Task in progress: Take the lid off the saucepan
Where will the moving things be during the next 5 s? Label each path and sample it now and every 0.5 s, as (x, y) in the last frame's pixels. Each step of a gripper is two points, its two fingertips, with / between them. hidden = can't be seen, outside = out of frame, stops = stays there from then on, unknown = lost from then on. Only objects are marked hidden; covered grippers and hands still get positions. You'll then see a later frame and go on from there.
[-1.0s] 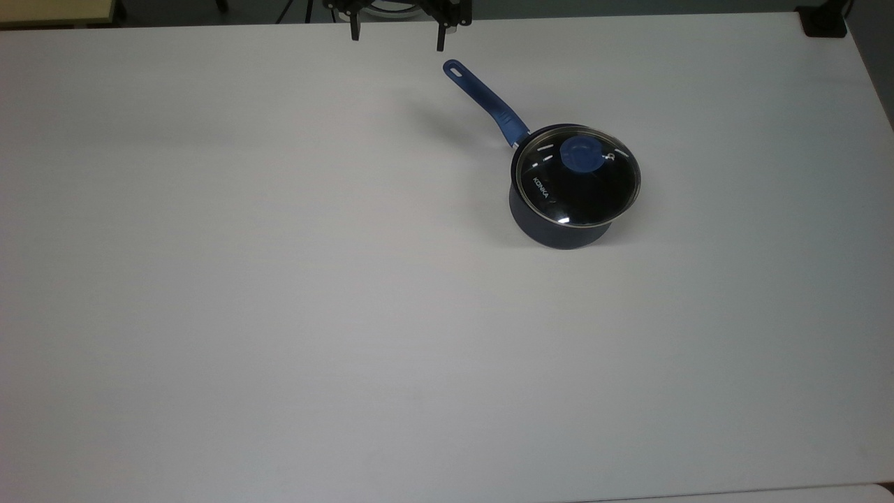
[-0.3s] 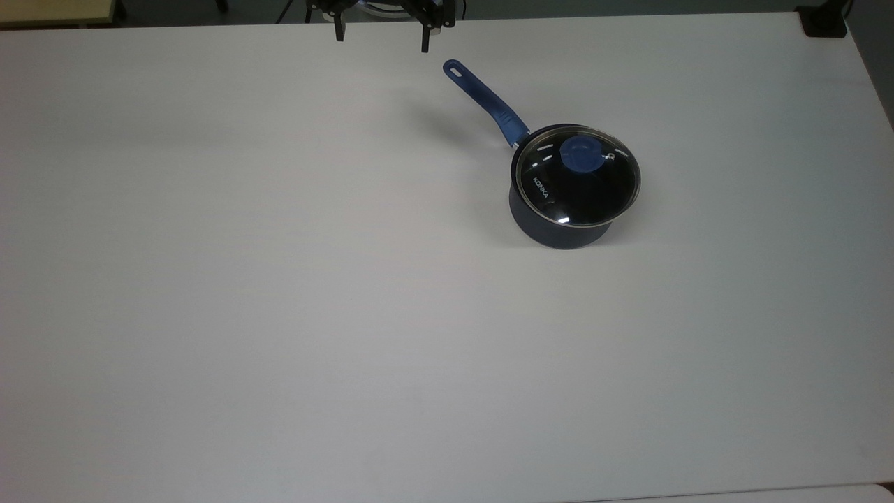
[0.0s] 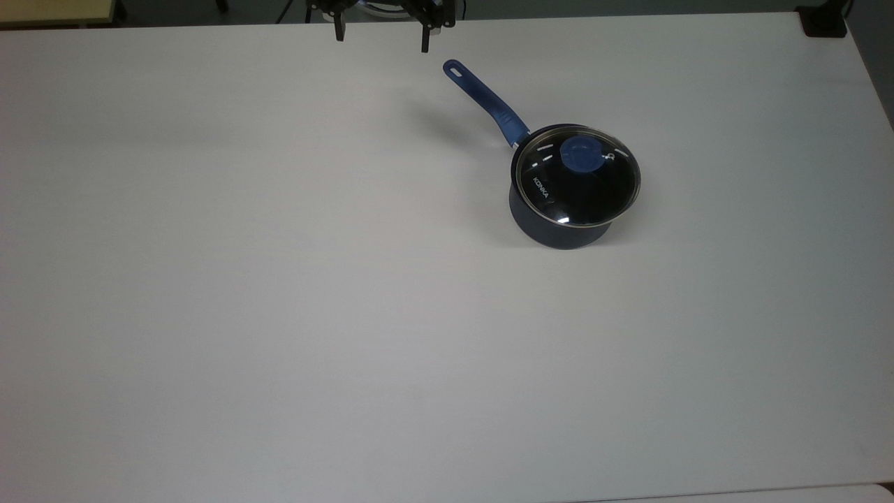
glass lid with blue knob: (578, 175) (578, 175) (578, 175) (578, 175) (578, 175) (578, 175) (579, 175) (582, 174) (549, 179) (435, 199) (401, 219)
gripper: (344, 36)/(421, 46) (359, 53)/(436, 61) (412, 105)/(486, 105) (473, 129)/(542, 122) (556, 127)/(621, 116) (558, 156)/(616, 147) (565, 162)/(604, 156) (569, 161)/(609, 154) (538, 160)/(581, 156) (401, 181)/(446, 181) (381, 196)/(423, 196)

